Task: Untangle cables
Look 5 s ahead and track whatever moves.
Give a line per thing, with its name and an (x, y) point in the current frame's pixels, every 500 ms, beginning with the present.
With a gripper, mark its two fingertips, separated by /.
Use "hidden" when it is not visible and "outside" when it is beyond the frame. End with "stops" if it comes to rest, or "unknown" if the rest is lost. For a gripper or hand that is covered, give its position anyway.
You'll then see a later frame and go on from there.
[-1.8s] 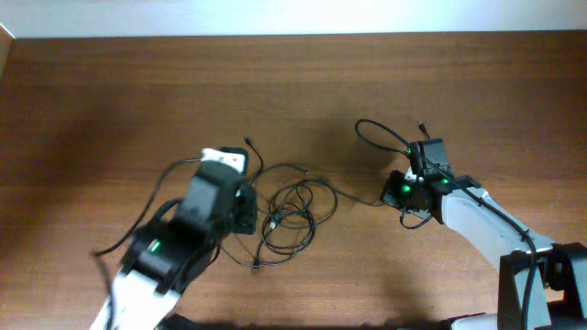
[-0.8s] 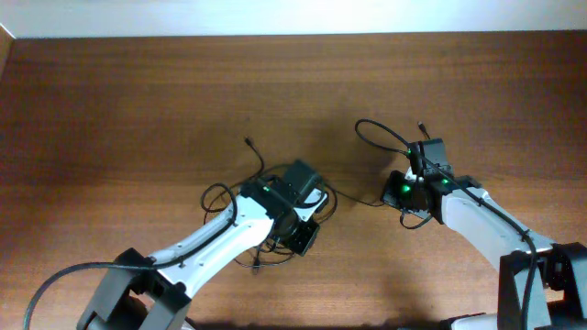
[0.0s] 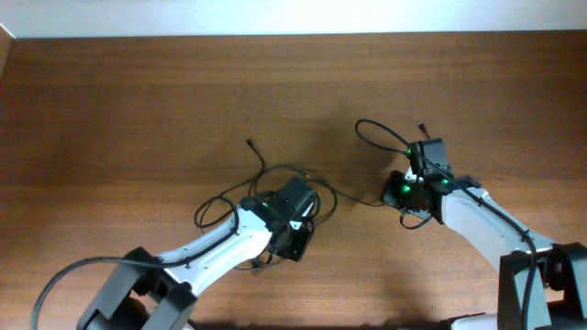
short black cable: (255, 217) (215, 199) (175, 181) (158, 167) (176, 160) (187, 155) stops
robot's left gripper: (291, 245)/(291, 245) (259, 176)/(259, 176) (176, 129)/(176, 129) (149, 117)/(149, 117) (205, 95)/(205, 95) (191, 131)/(191, 131) (178, 110)/(205, 94) (98, 163)/(138, 132) (110, 190)/(146, 159) (122, 207)/(151, 172) (128, 204)/(156, 169)
robot's right gripper: (389, 195)/(389, 195) (389, 195)/(389, 195) (389, 195)/(389, 195) (389, 195)/(389, 195) (389, 195)/(389, 195) (389, 195)/(389, 195) (377, 193)/(393, 200) (336, 168)/(370, 164) (301, 149)/(337, 137) (217, 149)/(245, 129) (206, 169)/(233, 149)

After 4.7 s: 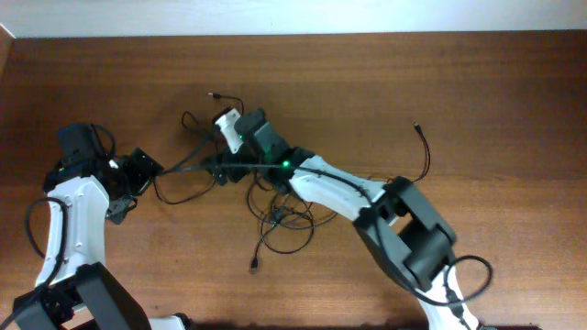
short black cable: (188, 153) (188, 153) (188, 153) (188, 153) (188, 153) (188, 153) (188, 153) (188, 153) (188, 153) (188, 153) (152, 146)
robot's left gripper: (127, 205)/(155, 170) (128, 204)/(156, 169) (129, 202)/(157, 168) (129, 202)/(157, 167) (129, 201)/(157, 167) (128, 198)/(156, 164) (153, 166)/(180, 148) (226, 100)/(238, 100) (207, 106)/(239, 104) (187, 121)/(209, 110) (188, 90)/(188, 90)
robot's right gripper: (202, 163)/(228, 142) (205, 167)/(234, 148) (208, 160)/(236, 144) (201, 153)/(230, 137) (195, 158)/(225, 141) (228, 153)/(261, 141) (288, 166)/(316, 163) (380, 139)/(417, 154) stops

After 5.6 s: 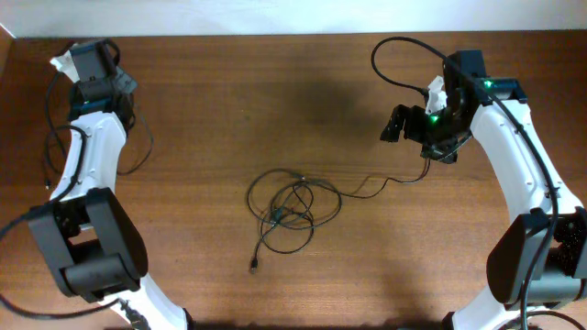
robot's left gripper: (105, 82)/(105, 82) (80, 89)/(119, 63) (136, 135)/(172, 107) (185, 172)/(223, 155) (241, 149)/(241, 149) (261, 169)/(264, 169) (253, 168)/(258, 168) (258, 180)/(262, 180) (276, 195)/(288, 195) (276, 201)/(293, 203) (278, 200)/(290, 201)
robot's right gripper: (383, 138)/(420, 153) (383, 138)/(420, 153) (383, 138)/(420, 153) (383, 138)/(420, 153) (383, 138)/(420, 153) (383, 149)/(403, 160) (347, 193)/(372, 206) (305, 199)/(330, 201) (296, 207)/(316, 205) (299, 204)/(315, 204) (297, 208)/(314, 208)

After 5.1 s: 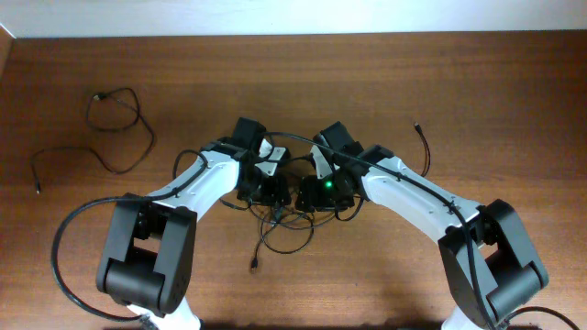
thicker black USB cable: (281, 210) (282, 210) (295, 185) (301, 211) (304, 218) (305, 220) (302, 218) (279, 201) (253, 175) (272, 179) (282, 188)
long thin black cable: (330, 197) (331, 196) (320, 167) (336, 179) (345, 190) (348, 192) (347, 190) (343, 170) (391, 171) (405, 181) (394, 194)
robot's left gripper: (279, 200)/(290, 201) (282, 197)/(282, 197) (277, 196)/(277, 196) (261, 199)/(261, 199) (261, 200)/(263, 200) (305, 168)/(321, 164) (327, 183)/(336, 179) (283, 166)/(283, 166) (202, 145)/(202, 145) (228, 154)/(228, 154) (273, 171)/(273, 171)
robot's right gripper: (298, 206)/(315, 206) (305, 194)/(306, 194) (303, 130)/(303, 130) (330, 136)/(330, 135) (347, 171)/(347, 171) (343, 168)/(343, 168) (339, 170)/(339, 170) (374, 159)/(374, 159) (467, 158)/(467, 158) (487, 169)/(487, 169) (466, 196)/(467, 197)

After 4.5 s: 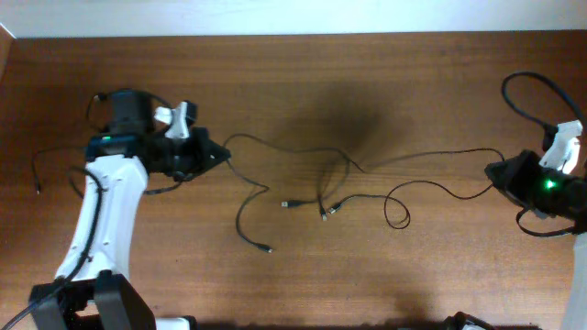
thicker black USB cable: (273, 180) (282, 189) (286, 192) (281, 199) (275, 207) stops
long thin black cable: (405, 182) (394, 195) (387, 206) (387, 209) (390, 210) (389, 210) (387, 209) (385, 207) stops
robot's left gripper: (231, 155)/(231, 155) (275, 171)/(275, 171) (295, 183)/(295, 183) (298, 176)/(299, 176) (299, 176)/(299, 176) (299, 176)/(299, 176) (299, 176)/(299, 176) (299, 176)/(299, 176) (298, 176)/(299, 176) (280, 177)/(318, 177) (276, 165)/(309, 169)
robot's right gripper: (486, 171)/(486, 171) (465, 199)/(465, 199) (424, 208)/(436, 216) (381, 185)/(410, 192) (347, 169)/(370, 171) (342, 177)/(362, 177) (343, 182)/(351, 182) (337, 150)/(337, 150) (381, 152)/(382, 152) (395, 160)/(438, 168) (394, 164)/(438, 171)

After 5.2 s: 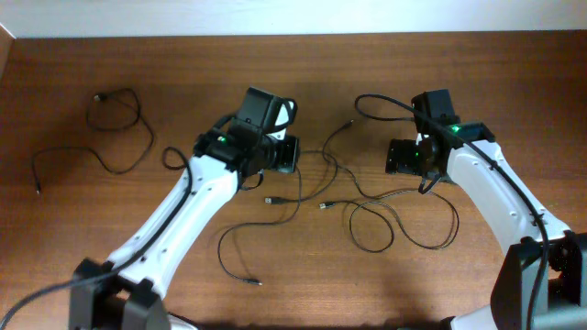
thicker black USB cable: (278, 207) (278, 207) (278, 208) (279, 210) (280, 209) (283, 204) (287, 200) (286, 191) hidden (160, 115) (157, 125)
robot's left gripper: (281, 149)/(297, 152) (285, 169)/(318, 177) (311, 189)/(316, 190) (313, 186)/(341, 200) (318, 182)/(331, 189) (322, 170)/(339, 178) (328, 173)/(334, 176) (308, 103)/(308, 103) outside (160, 42)/(160, 42) (176, 98)/(176, 98)

